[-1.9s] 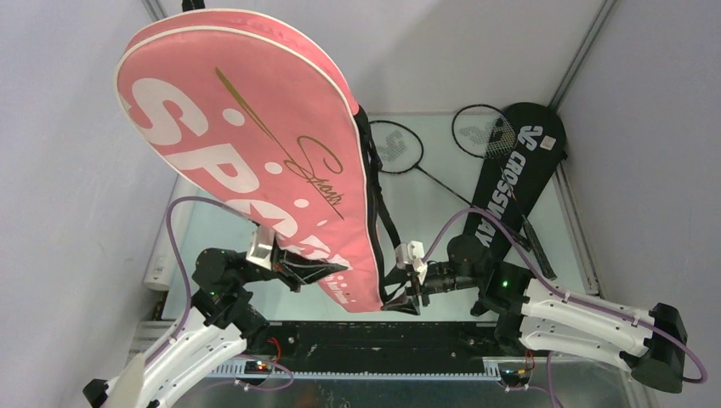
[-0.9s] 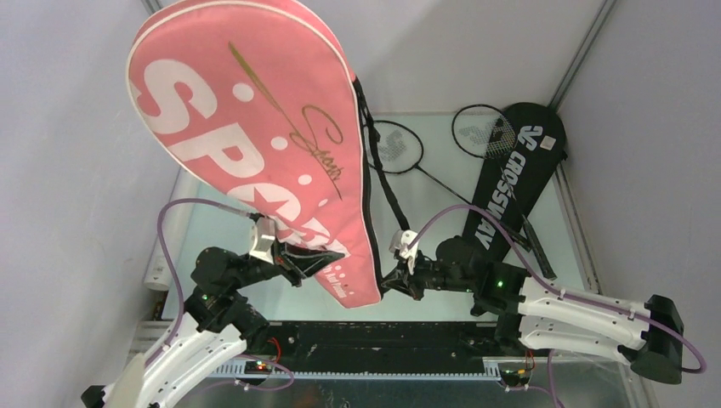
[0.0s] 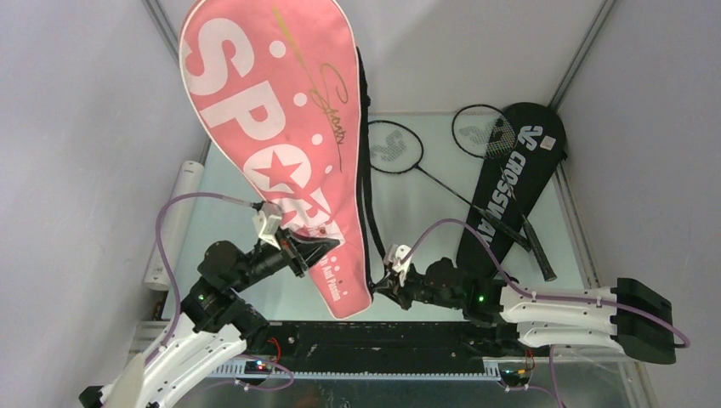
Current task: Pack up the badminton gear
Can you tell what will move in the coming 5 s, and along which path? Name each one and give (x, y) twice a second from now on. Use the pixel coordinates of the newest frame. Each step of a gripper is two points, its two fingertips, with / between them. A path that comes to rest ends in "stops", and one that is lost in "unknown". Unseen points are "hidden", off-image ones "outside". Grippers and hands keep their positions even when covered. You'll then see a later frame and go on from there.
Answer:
pink racket bag: (286, 122) (114, 113) (234, 104) (226, 104) (273, 139) (321, 175) (319, 195) (307, 205) (300, 215) stops
robot's left gripper: (335, 234)/(336, 235) (285, 183)/(286, 185) (337, 209)/(338, 211) (346, 220)/(346, 222) (322, 211)/(344, 224) (340, 203)/(358, 236) (370, 201)/(360, 237) (361, 221)/(354, 247) (363, 246)/(363, 247) (363, 247)/(363, 249) (369, 244)/(369, 245)
robot's right gripper: (375, 289)/(375, 289) (392, 316)/(392, 316) (394, 282)/(407, 249) (382, 282)/(383, 276) (420, 225)/(427, 218) (420, 227)/(427, 219) (414, 245)/(418, 235) (408, 251)/(411, 240) (399, 270)/(410, 240) (382, 259)/(395, 240) (397, 250)/(397, 250)

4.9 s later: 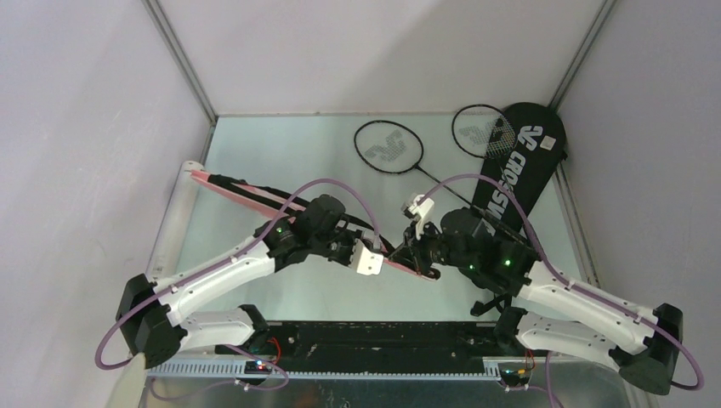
pink racket bag: (301, 220) (299, 221) (298, 223) (297, 223) (296, 224) (293, 224) (281, 224) stops
robot's left gripper: (365, 246)/(364, 248) (381, 241)/(380, 242) (359, 253)/(359, 255) (355, 257)/(355, 259) (355, 257)/(355, 259) (354, 257)/(353, 258) (345, 261)/(345, 262) (344, 261)/(344, 262) (345, 260)/(345, 261) (345, 259)/(345, 260) (346, 254)/(346, 256)
robot's right gripper: (391, 255)/(391, 255) (405, 250)/(405, 250) (377, 259)/(379, 255) (373, 262)/(382, 247) (376, 267)/(385, 257) (399, 249)/(399, 249) (466, 230)/(466, 230) (401, 260)/(420, 245) (370, 271)/(379, 261) (383, 273)/(383, 273) (413, 250)/(413, 250)

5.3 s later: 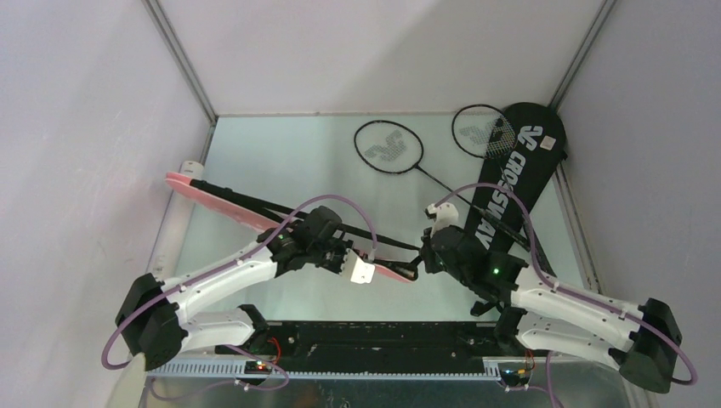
pink racket bag: (281, 223) (285, 214) (290, 204) (289, 202) (285, 206) (286, 209) stops
robot's left gripper: (347, 253)/(346, 254) (346, 254)/(346, 255) (349, 249)/(349, 250) (347, 246)/(347, 247) (346, 236)/(346, 238) (345, 244)/(344, 245) (344, 246)/(344, 247) (347, 247)/(347, 248) (346, 250)/(346, 251) stops
robot's right gripper: (422, 251)/(422, 251) (423, 270)/(423, 270) (439, 275)/(439, 275) (430, 276)/(449, 277) (409, 252)/(434, 237) (379, 253)/(396, 236) (371, 268)/(376, 257) (377, 265)/(377, 264) (374, 278)/(378, 267) (377, 277)/(382, 267) (381, 274)/(381, 274)

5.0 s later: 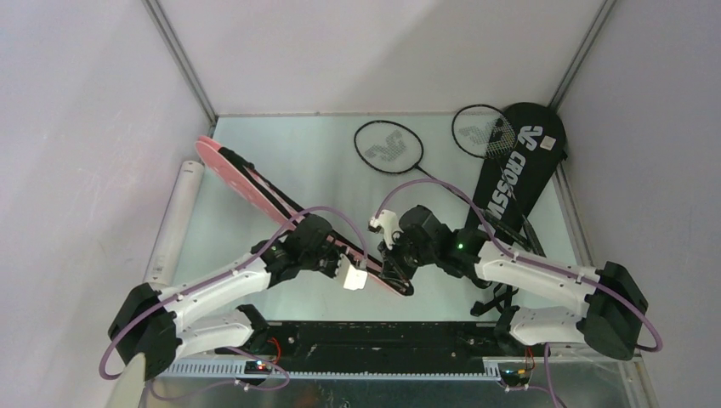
pink racket bag: (290, 212) (277, 207) (267, 205) (273, 202) (293, 202) stops
black Crossway racket bag: (510, 189) (510, 189) (510, 189) (510, 189) (510, 189) (510, 189) (510, 189) (505, 187) (542, 121) (483, 110) (422, 147)
black badminton racket: (434, 179) (434, 179) (434, 179) (434, 179) (434, 179) (434, 179) (434, 179) (429, 177) (420, 181) stops
black badminton racket: (502, 179) (502, 179) (502, 179) (502, 179) (502, 179) (502, 179) (502, 179) (498, 179) (482, 180) (476, 181) (475, 181)
robot's left gripper: (344, 252)/(344, 253) (335, 245)/(335, 246) (327, 248)/(327, 250) (309, 235)/(298, 244) (353, 171)/(342, 204) (340, 133)/(370, 155) (333, 179)/(363, 189) (314, 189)/(345, 194) (301, 197)/(333, 200) (300, 197)/(331, 197) (288, 194)/(317, 187)
robot's right gripper: (383, 274)/(383, 274) (416, 289)/(416, 289) (418, 283)/(441, 274) (425, 264)/(457, 258) (453, 213)/(485, 221) (537, 177)/(559, 200) (521, 184)/(539, 200) (519, 191)/(519, 191) (534, 134)/(534, 134) (487, 99)/(487, 99) (370, 179)/(370, 179)

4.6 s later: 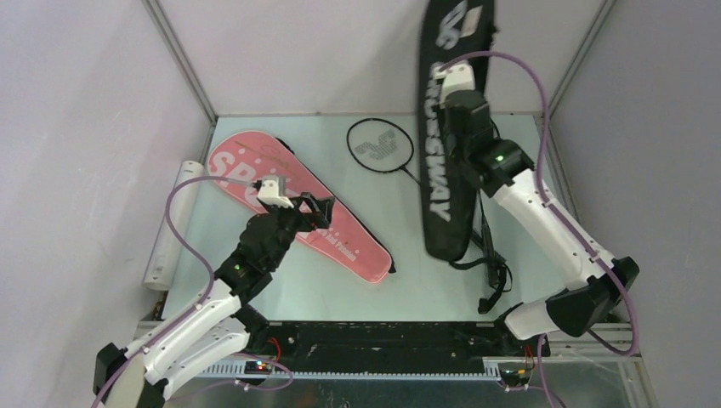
black Crossway racket bag: (454, 115) (409, 160) (364, 205) (334, 237) (337, 238) (342, 222) (340, 214) (336, 205) (331, 196) (328, 198) (326, 202)
black badminton racket: (475, 181) (475, 181) (475, 181) (475, 181) (475, 181) (475, 181) (475, 181) (471, 178) (440, 162) (400, 212) (393, 228)
robot's left gripper: (302, 197)/(331, 196) (287, 203)/(316, 194) (289, 198)/(314, 184) (296, 216)/(323, 205) (308, 213)/(308, 213) (320, 177)/(320, 177) (335, 164)/(335, 164) (333, 152)/(333, 152) (322, 144)/(322, 144) (320, 147)/(320, 147) (319, 152)/(319, 152)
robot's right gripper: (451, 117)/(451, 117) (365, 195)/(365, 195) (343, 224)/(343, 224) (336, 229)/(336, 229) (328, 241)/(339, 229) (395, 191)/(426, 178) (472, 194)/(501, 197) (478, 196)/(478, 196) (449, 192)/(449, 192) (419, 232)/(419, 232) (411, 250)/(411, 250)

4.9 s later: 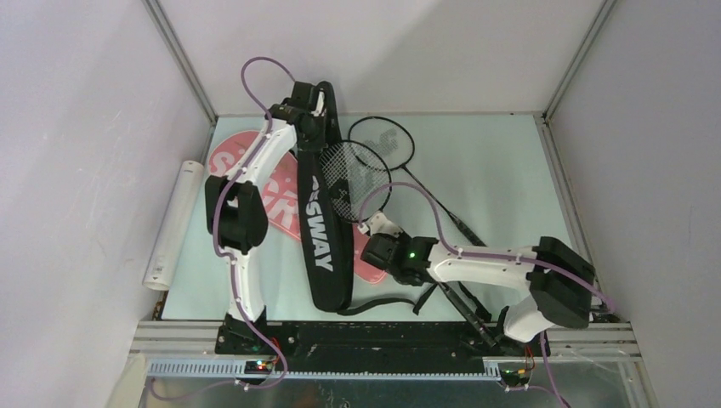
black Crossway racket bag: (326, 201) (333, 215) (333, 205) (334, 202) (338, 214) (336, 214) (336, 211) (334, 196) (337, 197) (347, 220) (345, 220)
black badminton racket: (398, 231) (359, 206) (352, 191) (348, 187) (351, 201) (348, 201) (341, 201) (339, 187) (344, 187) (356, 205) (354, 205)
robot's left gripper: (319, 150)/(319, 150) (331, 173)/(331, 173) (341, 175)/(341, 175) (344, 170)/(344, 170) (341, 178)/(341, 178) (342, 179)/(342, 179) (348, 179)/(348, 179) (351, 165)/(351, 165) (359, 162)/(359, 162) (358, 176)/(358, 176) (356, 175)/(356, 175)
robot's right gripper: (415, 249)/(415, 249) (367, 229)/(367, 229) (355, 202)/(355, 202) (347, 207)/(363, 197) (384, 274)/(399, 260) (390, 282)/(391, 282) (376, 288)/(377, 287) (362, 276)/(363, 276) (347, 273)/(351, 271) (352, 236)/(373, 219) (369, 259)/(391, 247)

